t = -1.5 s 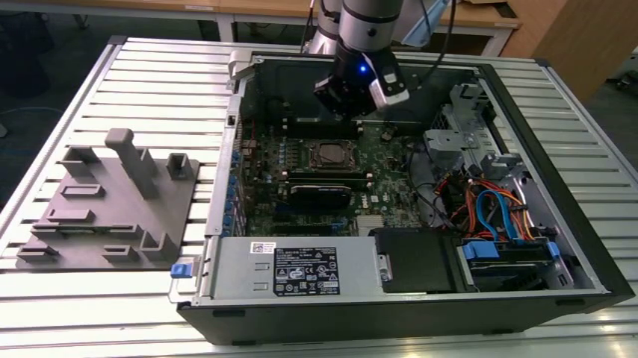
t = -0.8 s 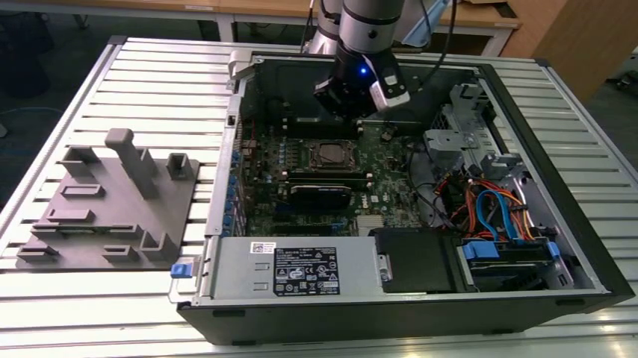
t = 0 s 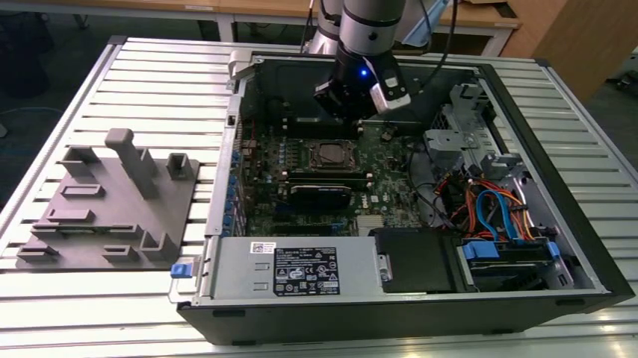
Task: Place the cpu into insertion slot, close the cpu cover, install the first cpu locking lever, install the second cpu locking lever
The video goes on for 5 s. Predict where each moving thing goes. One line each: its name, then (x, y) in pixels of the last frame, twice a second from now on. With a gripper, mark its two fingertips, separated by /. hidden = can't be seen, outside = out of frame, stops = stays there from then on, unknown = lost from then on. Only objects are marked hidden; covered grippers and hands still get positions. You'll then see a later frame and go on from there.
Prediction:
gripper: (343, 136)/(343, 136) (343, 136)/(343, 136) (343, 137)/(343, 137) (343, 139)/(343, 139) (344, 140)/(343, 140) (344, 142)/(344, 142) (344, 144)/(344, 144) (344, 145)/(344, 145) stops

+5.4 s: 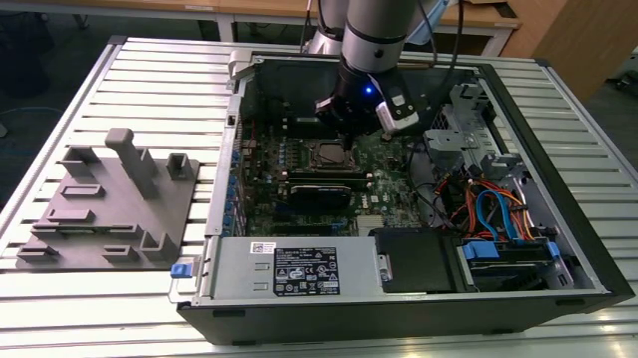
gripper: (345, 152)/(345, 152) (345, 155)/(345, 155) (345, 156)/(345, 156) (345, 155)/(344, 155) (345, 156)/(345, 156) (345, 160)/(345, 160) (344, 161)/(344, 161) (341, 161)/(341, 161) stops

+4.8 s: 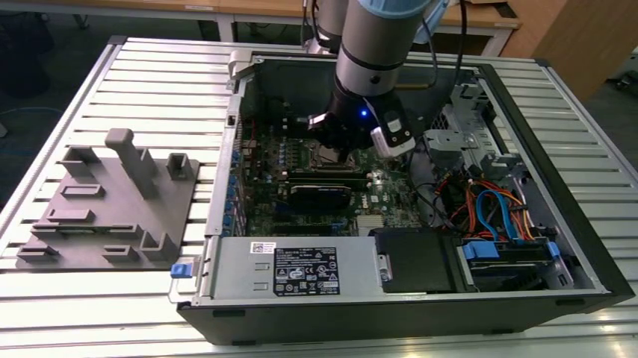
gripper: (339, 164)/(339, 164) (336, 164)/(336, 164) (334, 164)/(334, 164) (333, 165)/(333, 165) (330, 166)/(330, 166) (328, 167)/(328, 167) (328, 167)/(328, 167) (328, 167)/(328, 167) (322, 166)/(322, 166) stops

